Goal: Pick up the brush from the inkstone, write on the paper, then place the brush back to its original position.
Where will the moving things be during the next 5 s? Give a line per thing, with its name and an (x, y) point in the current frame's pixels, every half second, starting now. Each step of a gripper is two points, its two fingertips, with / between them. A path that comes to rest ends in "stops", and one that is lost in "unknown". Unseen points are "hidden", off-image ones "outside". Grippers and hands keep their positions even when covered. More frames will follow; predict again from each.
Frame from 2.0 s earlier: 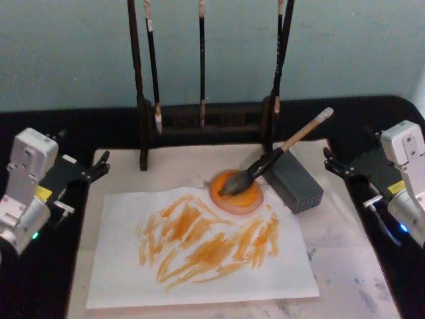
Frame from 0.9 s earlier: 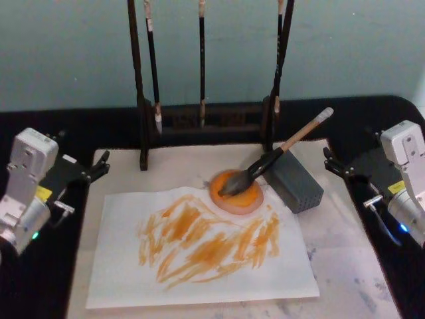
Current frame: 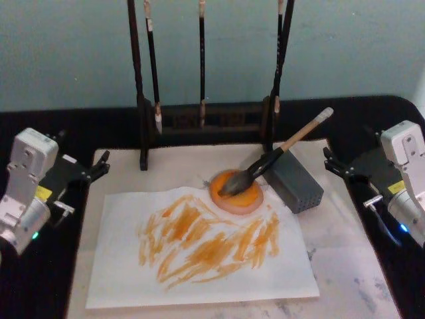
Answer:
robot's right gripper: (326, 148)/(363, 126) (325, 149)/(363, 127) (323, 144)/(360, 129) (314, 136)/(344, 139) (305, 127)/(328, 141) (293, 115)/(314, 132) (285, 114)/(306, 131) (285, 113)/(307, 130) (288, 116)/(303, 128) (294, 121)/(299, 124) (295, 121)/(299, 124)

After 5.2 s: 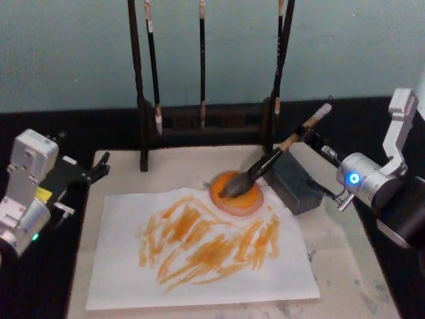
large calligraphy brush: (272, 156) (272, 142) (263, 131) (247, 133) (223, 141) (209, 146) (203, 154) (197, 162) (199, 169) (201, 174) (208, 180)
robot's right gripper: (295, 121)/(299, 124) (294, 104)/(298, 107) (276, 88)/(281, 89) (250, 91)/(255, 89) (214, 108)/(220, 102) (195, 118)/(201, 111) (186, 129)/(191, 122) (183, 137)/(188, 130) (183, 143)/(189, 136) (186, 152)/(192, 144) (195, 159)/(201, 151)

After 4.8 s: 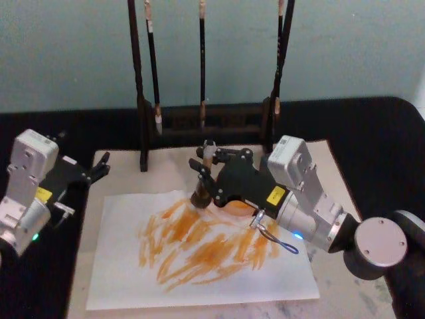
large calligraphy brush: (204, 177) (213, 183) (222, 186) (232, 190) (238, 166) (254, 140) (268, 130) (273, 132) (273, 139) (272, 145) (271, 148)
robot's right gripper: (191, 157)/(196, 149) (200, 162)/(205, 154) (209, 166)/(215, 159) (218, 171)/(223, 163) (227, 146)/(233, 138) (253, 107)/(259, 102) (277, 94)/(283, 93) (287, 98)/(291, 99) (287, 104)/(292, 106) (287, 109)/(291, 111) (286, 112)/(290, 114)

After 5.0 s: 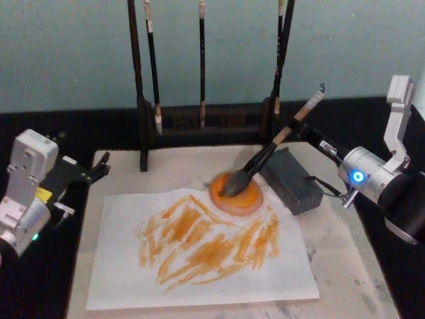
large calligraphy brush: (271, 148) (271, 150) (271, 151) (271, 151) (272, 153) (273, 154) stops
robot's right gripper: (286, 112)/(290, 114) (289, 116)/(293, 118) (289, 118)/(293, 120) (286, 116)/(295, 121) (281, 112)/(299, 124) (280, 112)/(301, 124) (283, 118)/(304, 131) (290, 129)/(311, 142) (298, 140)/(326, 144) (282, 143)/(321, 127) (278, 150)/(316, 130)

